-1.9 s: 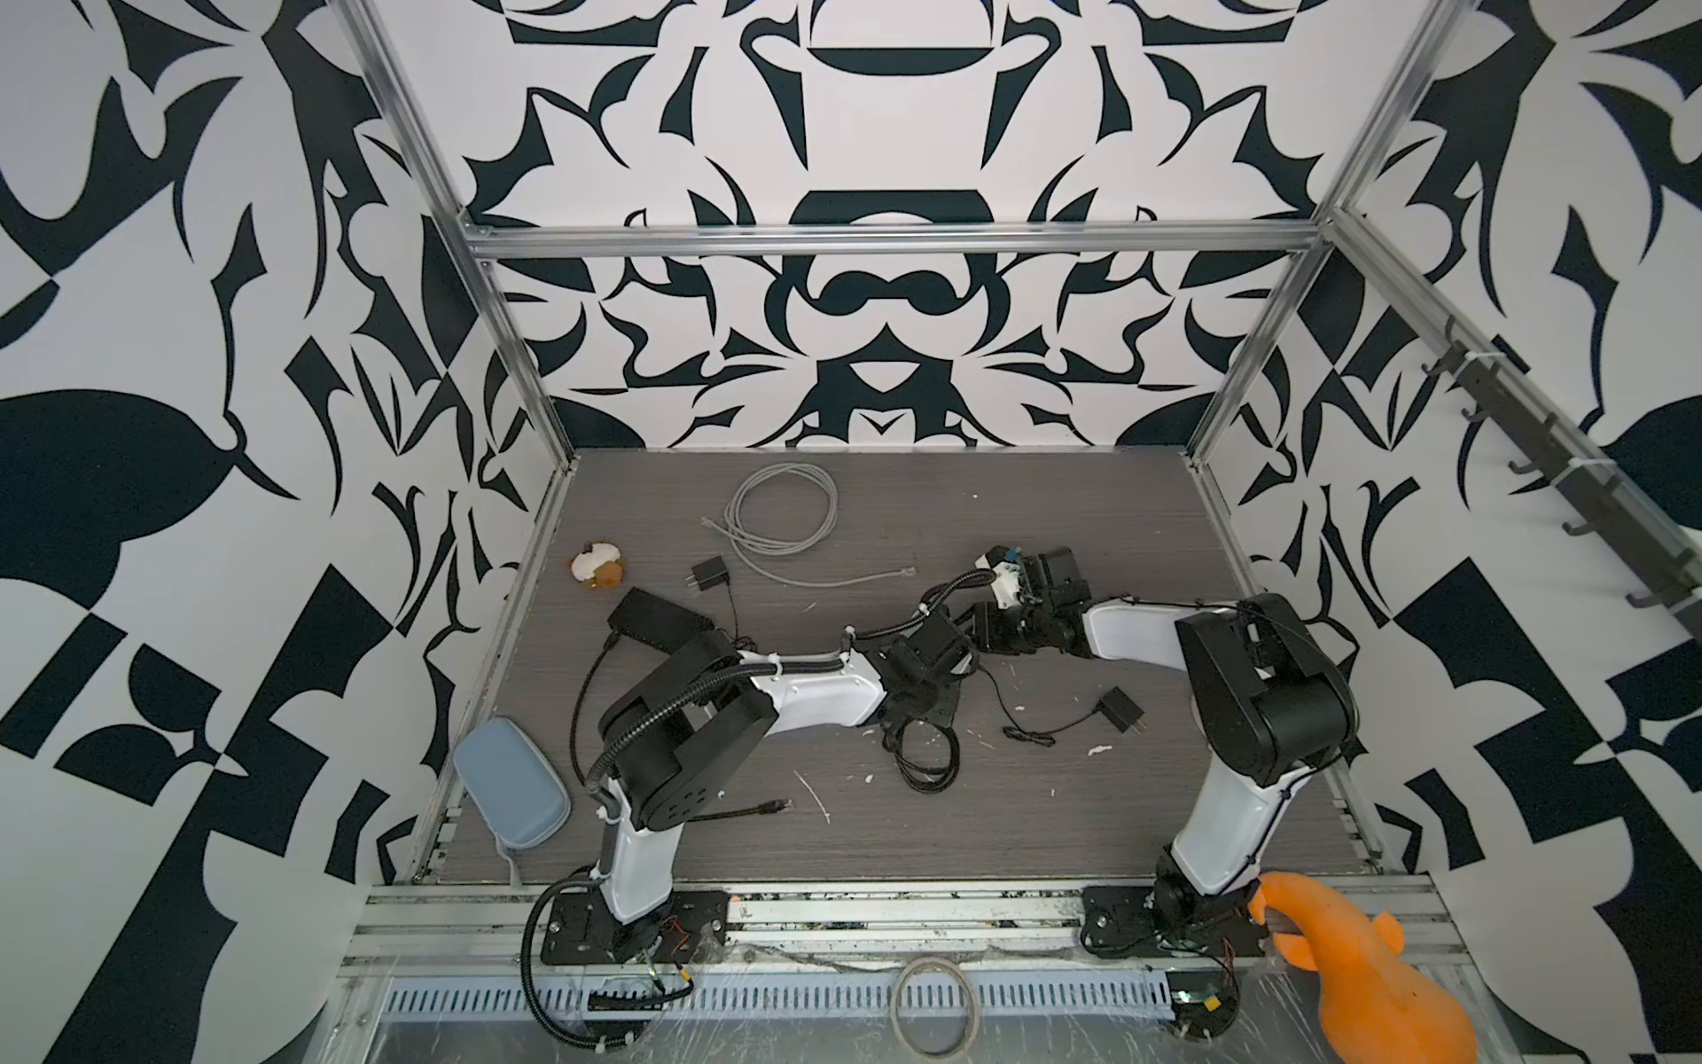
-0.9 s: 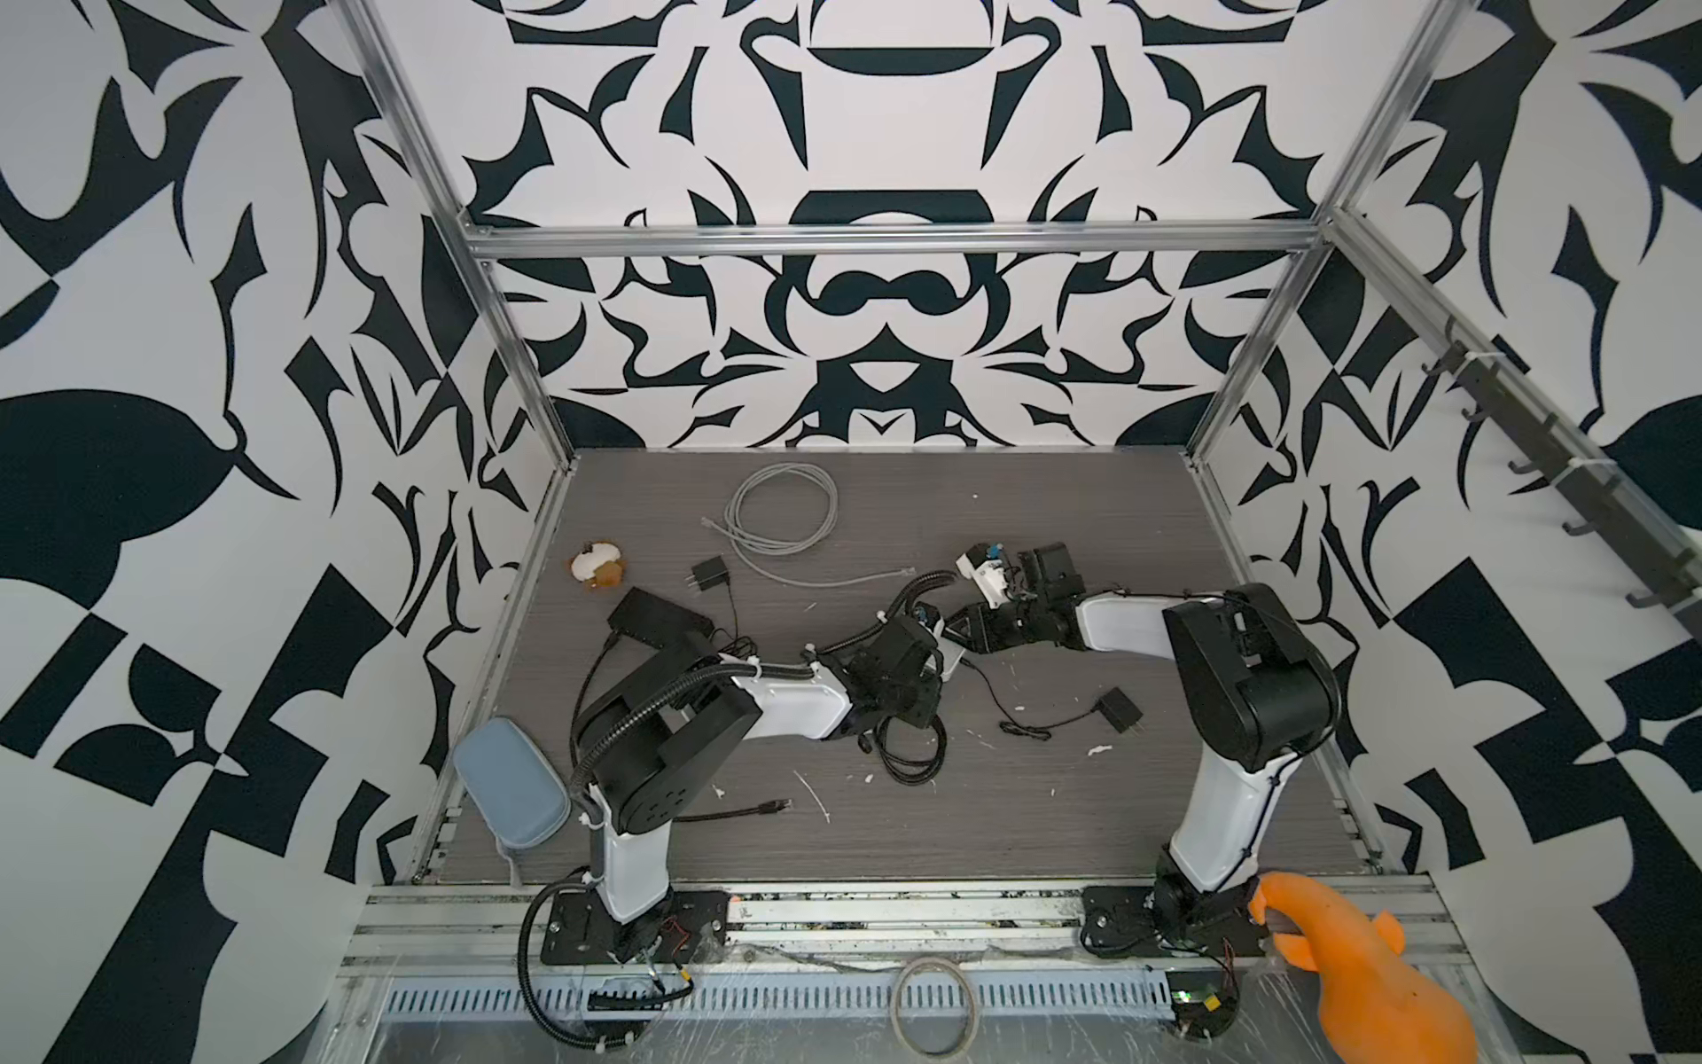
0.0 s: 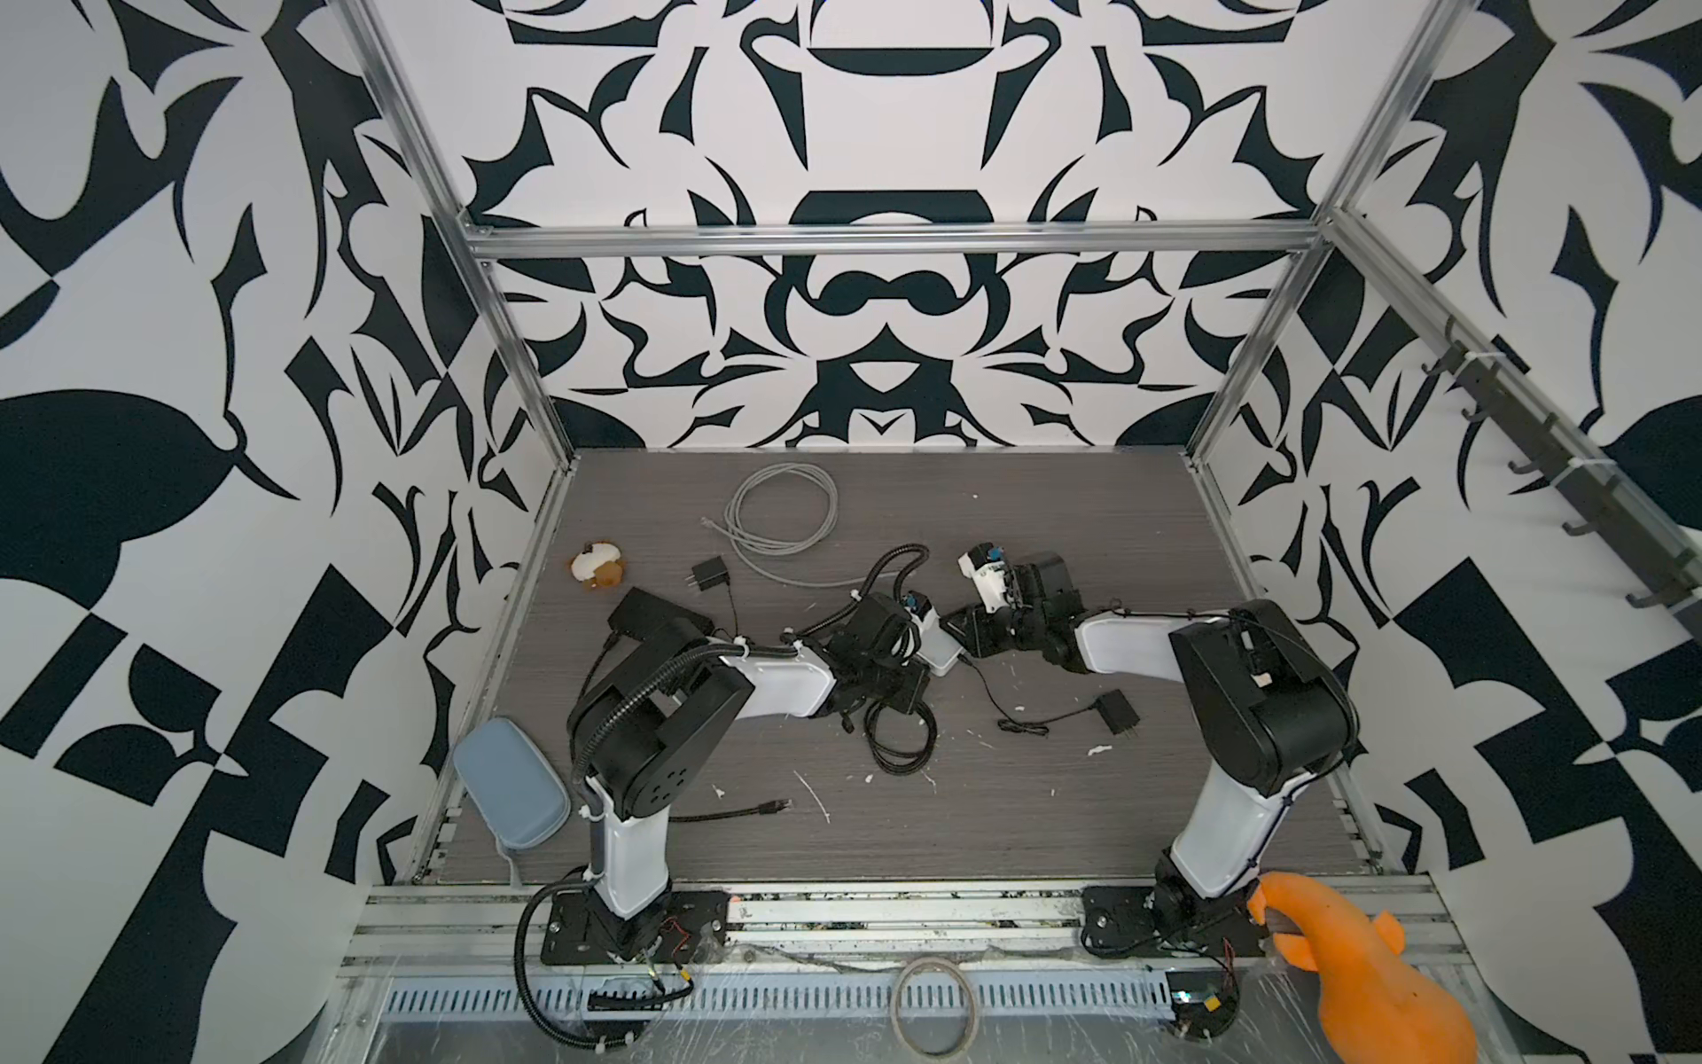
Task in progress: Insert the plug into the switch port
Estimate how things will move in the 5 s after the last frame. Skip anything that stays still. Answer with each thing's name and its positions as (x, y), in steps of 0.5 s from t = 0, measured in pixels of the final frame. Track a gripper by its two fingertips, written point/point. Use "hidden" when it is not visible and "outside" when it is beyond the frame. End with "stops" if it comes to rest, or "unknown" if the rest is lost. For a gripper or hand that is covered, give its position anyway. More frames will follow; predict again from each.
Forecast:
robot's left gripper: (918, 678)/(921, 680) (896, 654)/(918, 666) (881, 664)/(902, 679) (894, 665)/(908, 676) (909, 668)/(913, 672) (911, 665)/(915, 668) (911, 660)/(914, 663) (916, 672)/(919, 675) stops
robot's right gripper: (940, 636)/(948, 634) (974, 630)/(984, 633) (970, 630)/(981, 634) (956, 631)/(968, 635) (948, 637)/(960, 639) (940, 646)/(949, 646) (934, 678)/(946, 679) (954, 606)/(971, 609) (948, 633)/(960, 633) stops

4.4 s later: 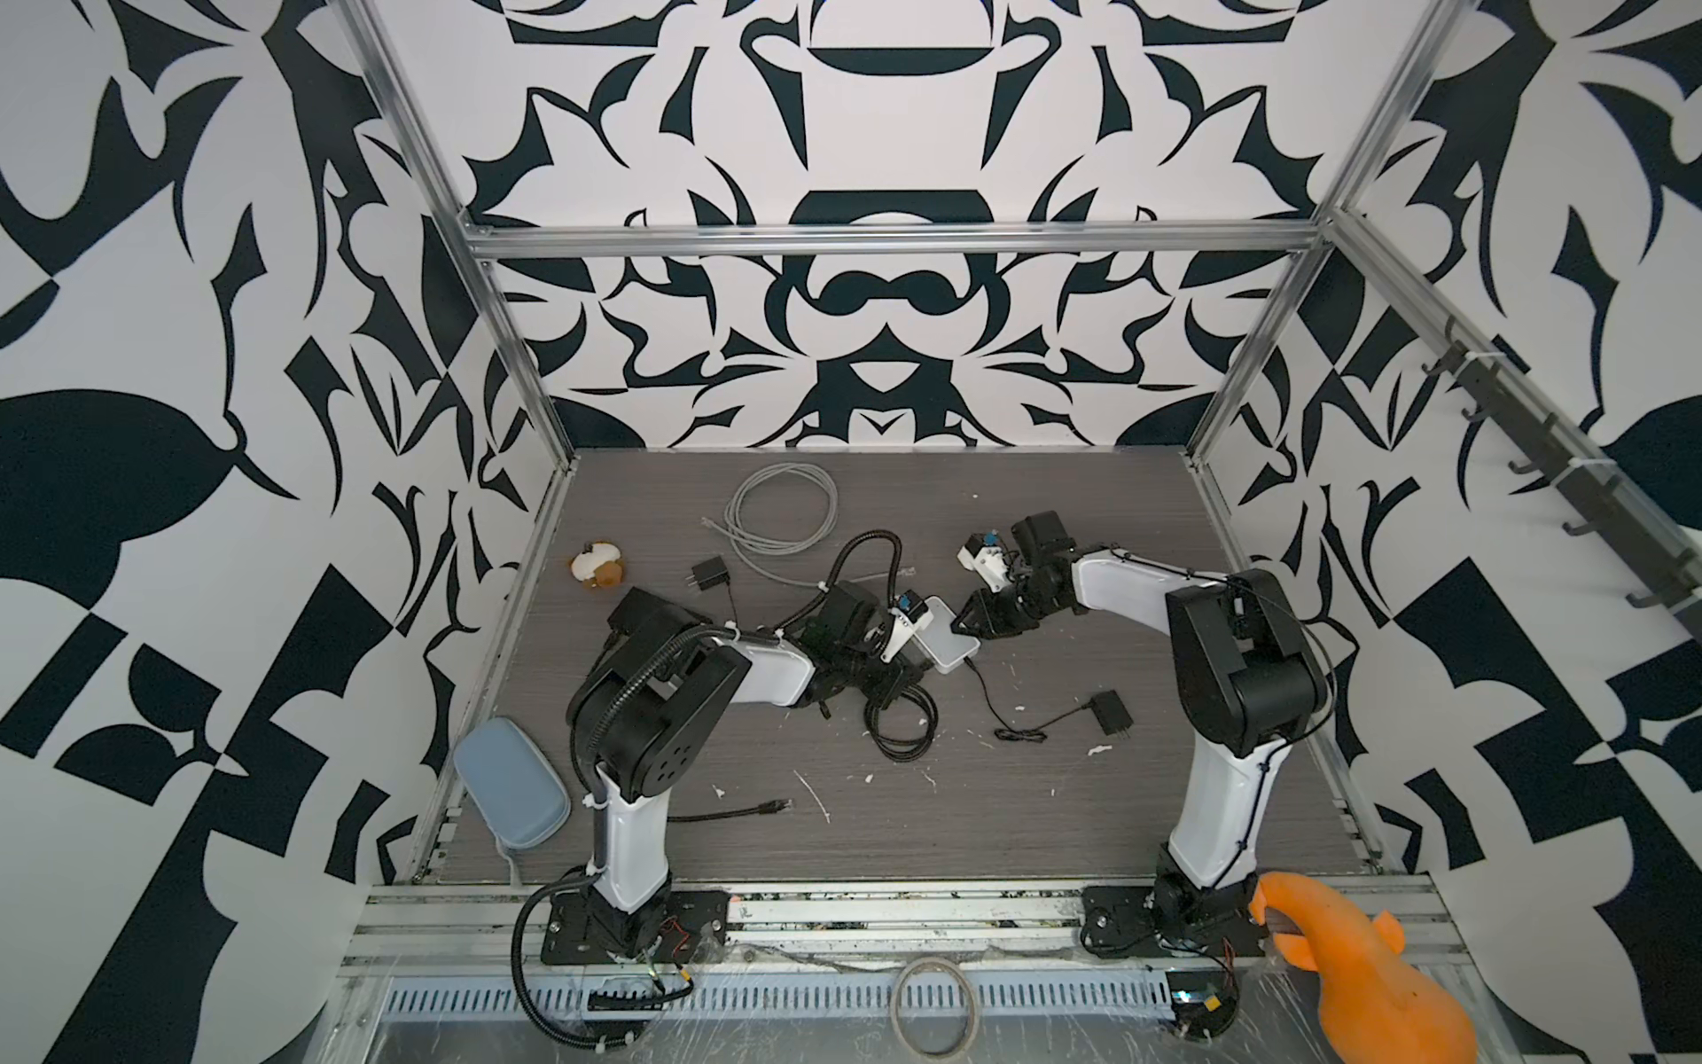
robot's left gripper: (918, 672)/(921, 675) (922, 670)/(925, 673) (920, 668)/(923, 671) (921, 653)/(938, 667) (862, 551)/(885, 566) (868, 567)/(887, 585) (879, 572)/(890, 584) (893, 574)/(894, 575) stops
robot's right gripper: (953, 636)/(961, 635) (946, 630)/(954, 629) (944, 626)/(953, 626) (1000, 556)/(1017, 564) (981, 547)/(1002, 554) (970, 553)/(990, 559) (956, 569)/(975, 575) (943, 573)/(960, 579) (938, 536)/(948, 544) (914, 544)/(920, 550) (913, 550)/(914, 551)

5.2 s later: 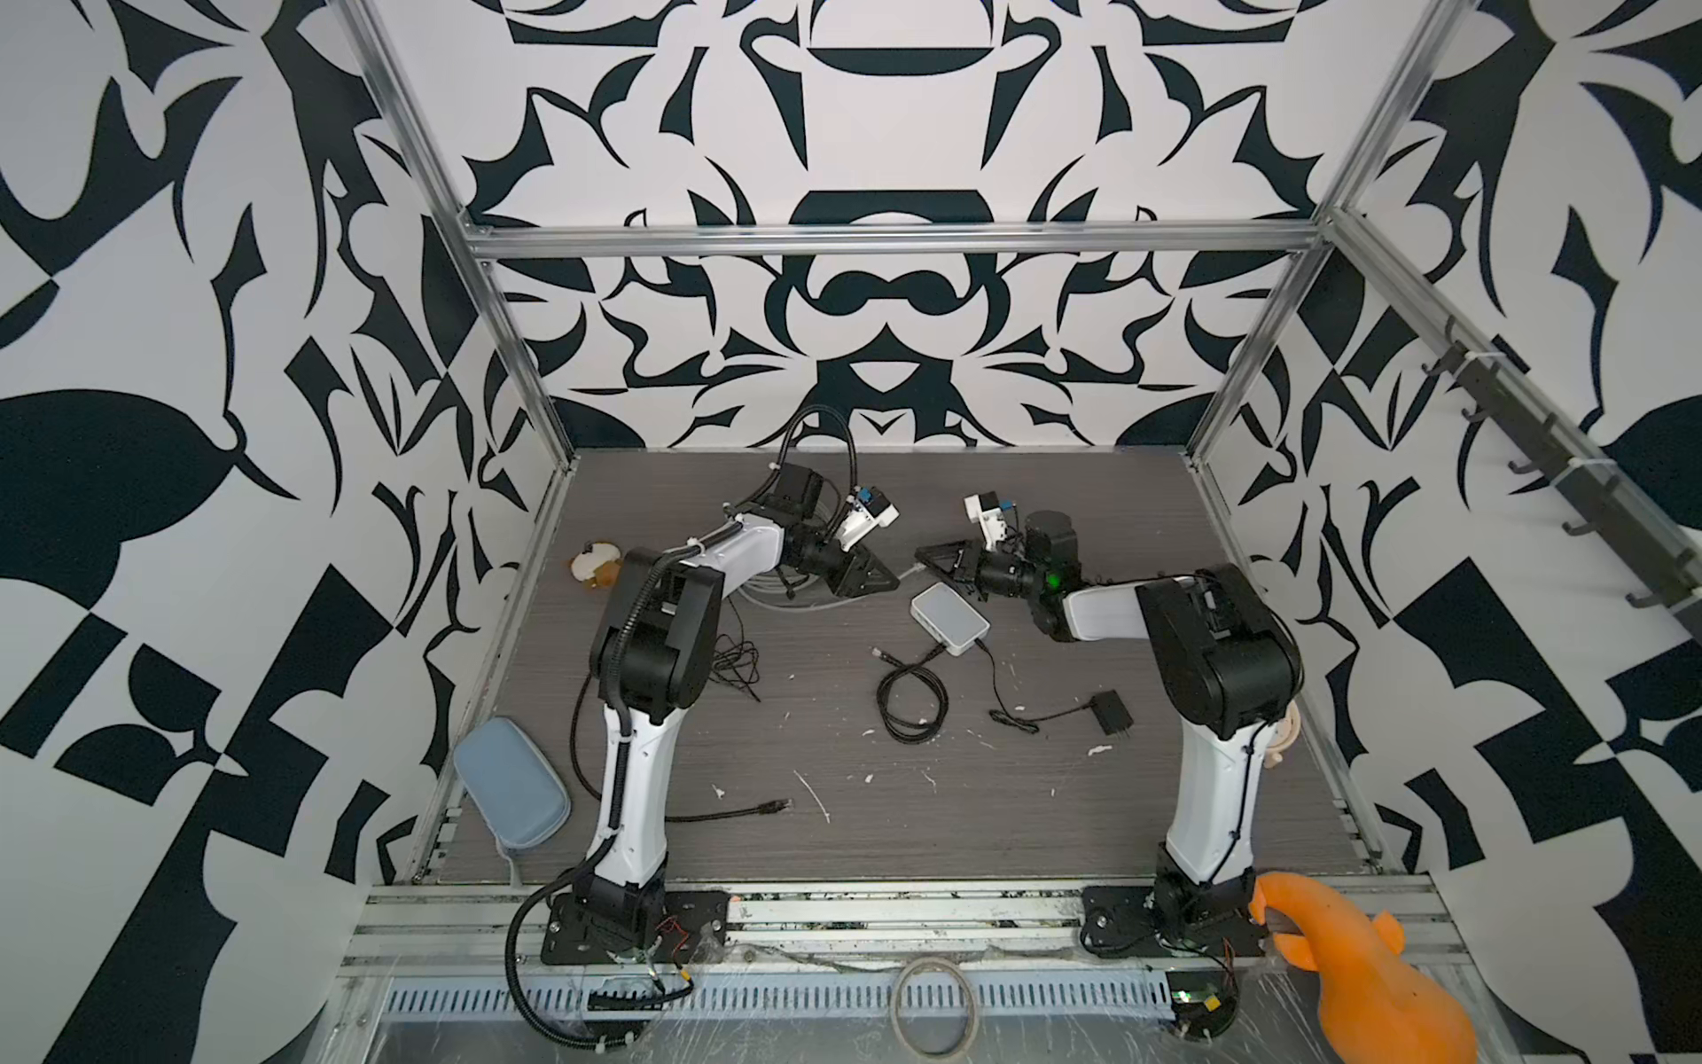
robot's left gripper: (892, 577)/(898, 585) (916, 579)/(926, 595) (922, 573)/(929, 585) (922, 582)/(929, 593) (923, 579)/(929, 591) (924, 584)/(929, 592) (928, 591)/(929, 593) (923, 600)/(924, 602) (900, 620)/(901, 622) stops
robot's right gripper: (919, 562)/(919, 562) (939, 570)/(940, 571) (941, 583)/(942, 583) (940, 582)/(940, 583) (939, 580)/(939, 581) (938, 582)/(938, 582) (941, 580)/(945, 587) (954, 577)/(964, 586) (958, 586)/(982, 590) (939, 594)/(964, 593) (937, 599)/(961, 599)

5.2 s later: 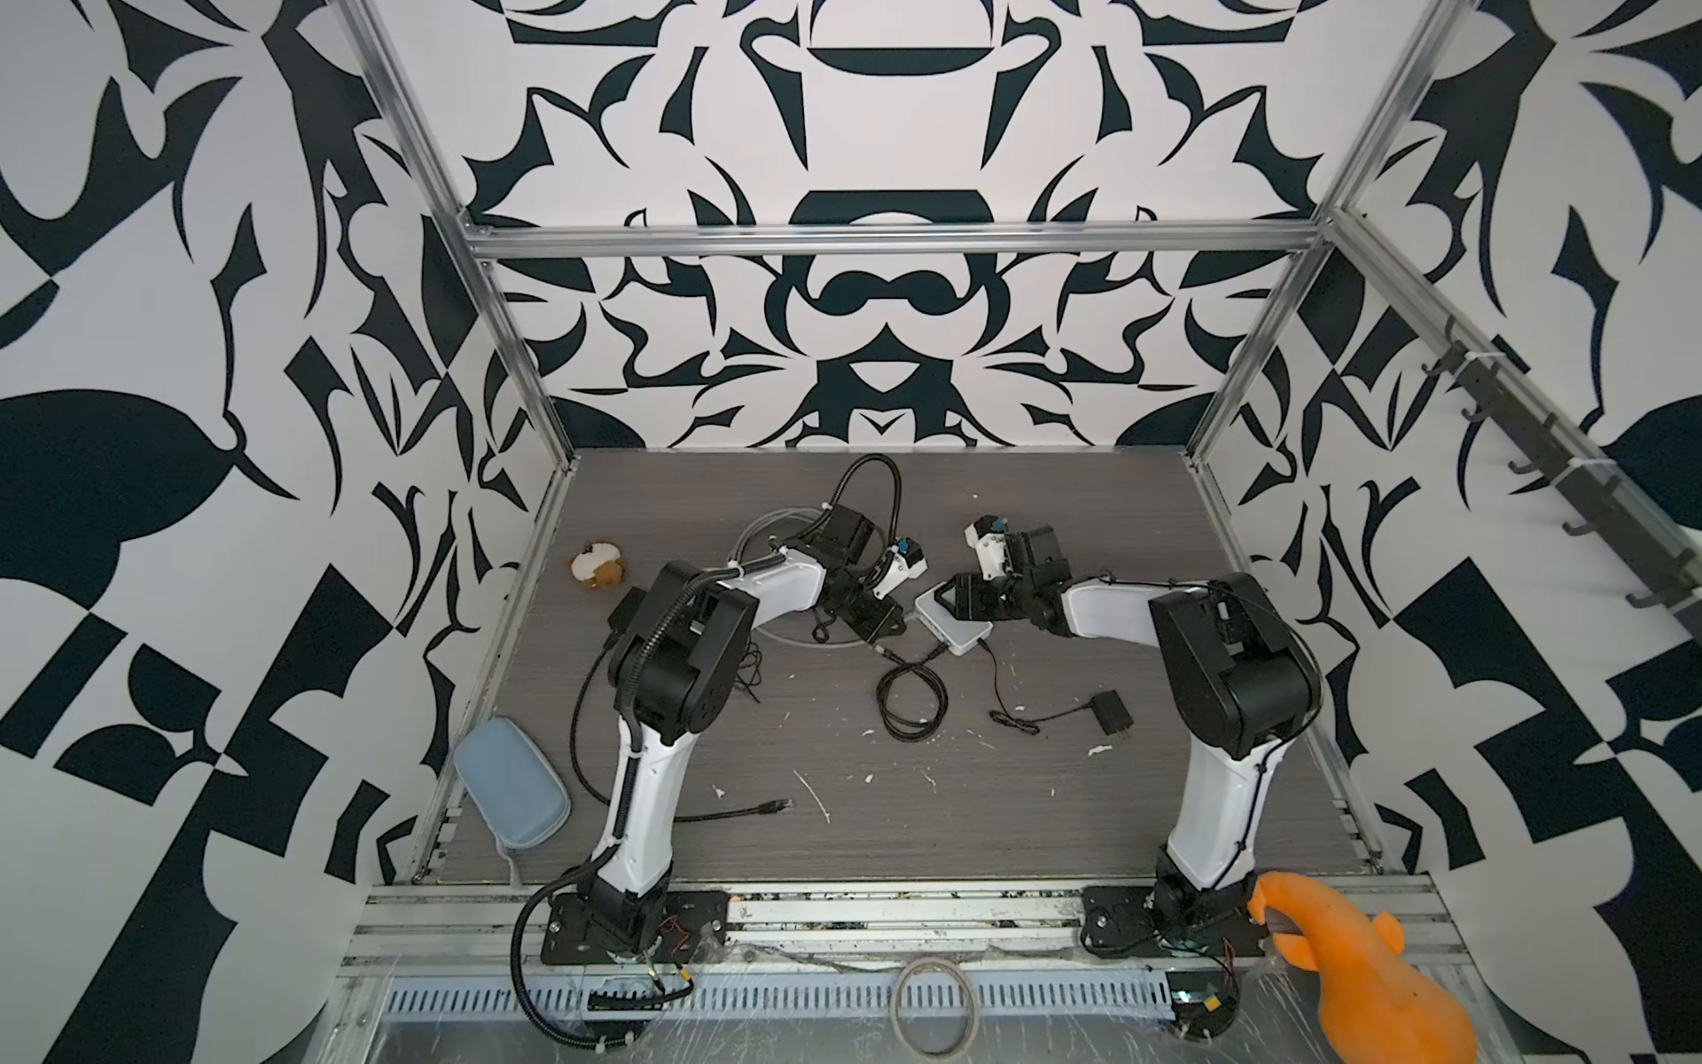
robot's left gripper: (901, 629)/(903, 630) (909, 642)/(910, 643) (912, 640)/(914, 642) (916, 637)/(917, 638) (916, 636)/(917, 637) (917, 637)/(918, 638) (917, 636)/(918, 637) (917, 637)/(918, 637) (924, 607)/(935, 615) (878, 568)/(899, 575) (853, 593)/(877, 597)
robot's right gripper: (937, 599)/(961, 599) (939, 596)/(962, 597) (940, 595)/(961, 598) (943, 600)/(963, 603) (943, 600)/(960, 602) (942, 604)/(955, 605) (937, 603)/(947, 602) (937, 602)/(947, 602) (963, 587)/(987, 593) (953, 617)/(1001, 614) (950, 621)/(987, 611)

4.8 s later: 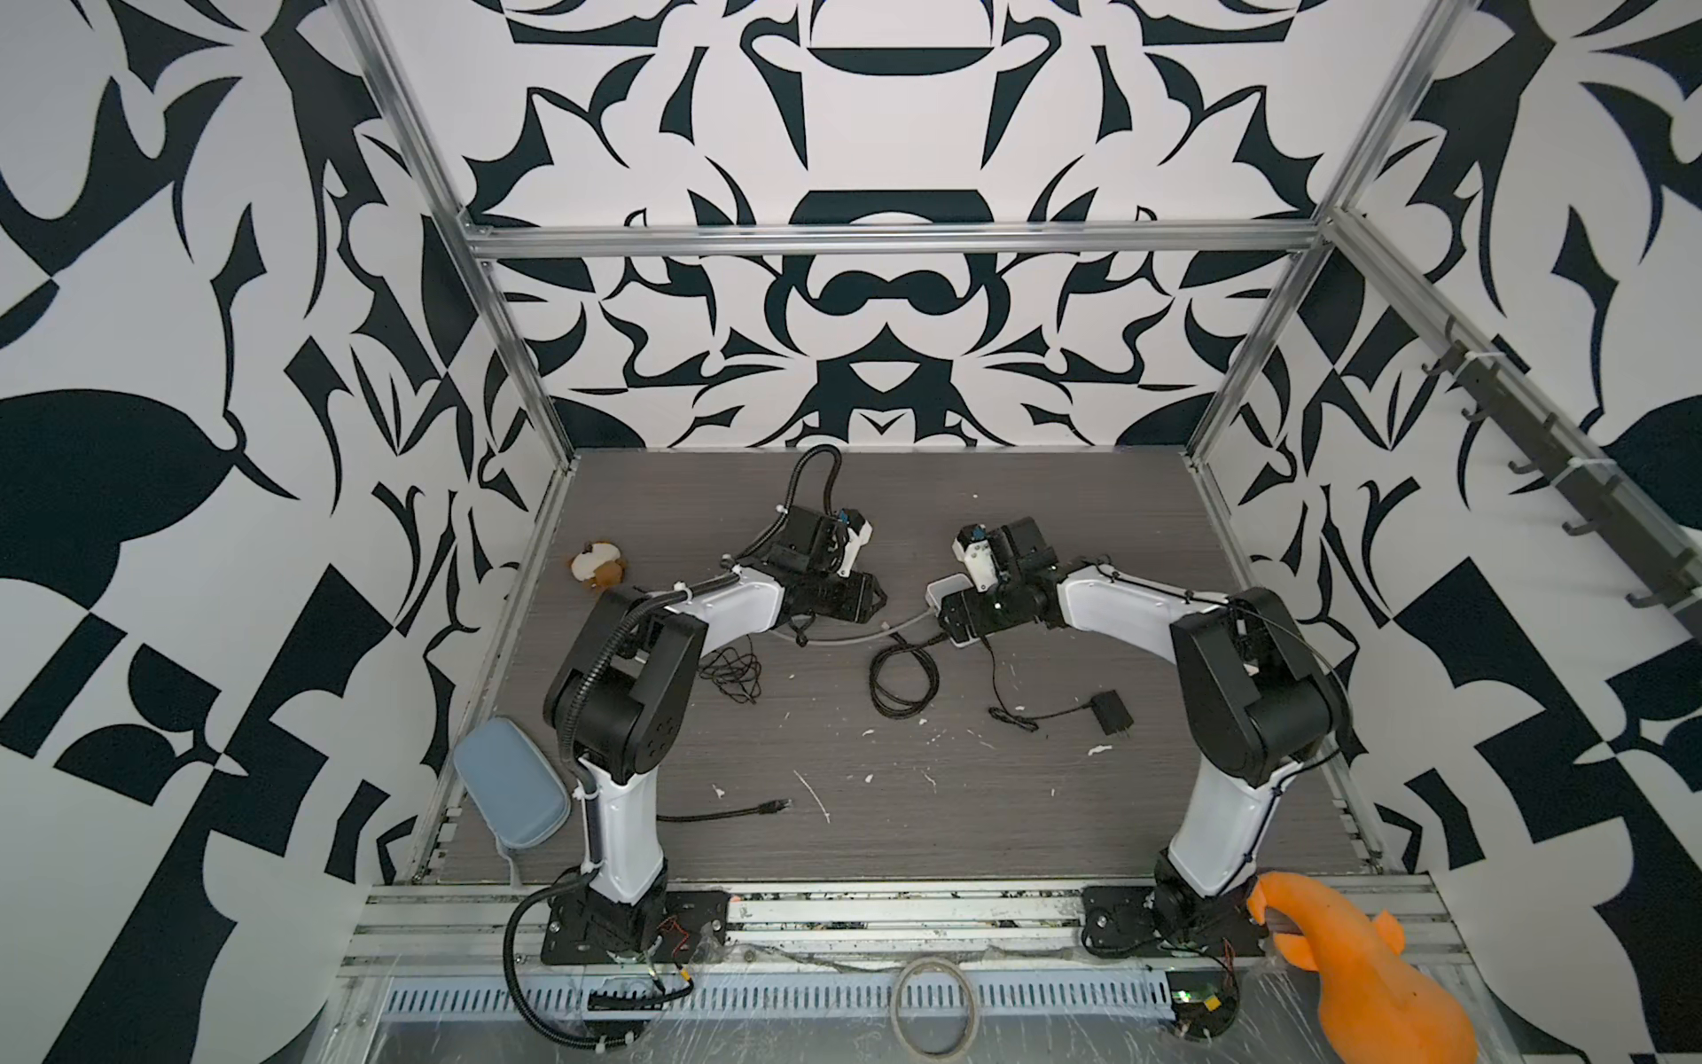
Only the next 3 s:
white network switch: (960, 609) (976, 598) (1013, 585) stops
coiled black cable: (904, 676) (907, 646) (931, 614) stops
coiled grey ethernet cable: (808, 575) (811, 556) (830, 535) stops
robot's left gripper: (862, 594)/(884, 599) (836, 569)/(863, 574) (799, 588)/(827, 589) (719, 589)/(784, 578) (600, 647)/(669, 630) (601, 636)/(665, 618) (602, 611)/(666, 594)
robot's right gripper: (942, 621)/(986, 609) (963, 608)/(1000, 603) (997, 590)/(1035, 597) (1023, 585)/(1083, 597) (1084, 617)/(1154, 620) (1076, 621)/(1140, 623) (1074, 613)/(1137, 615)

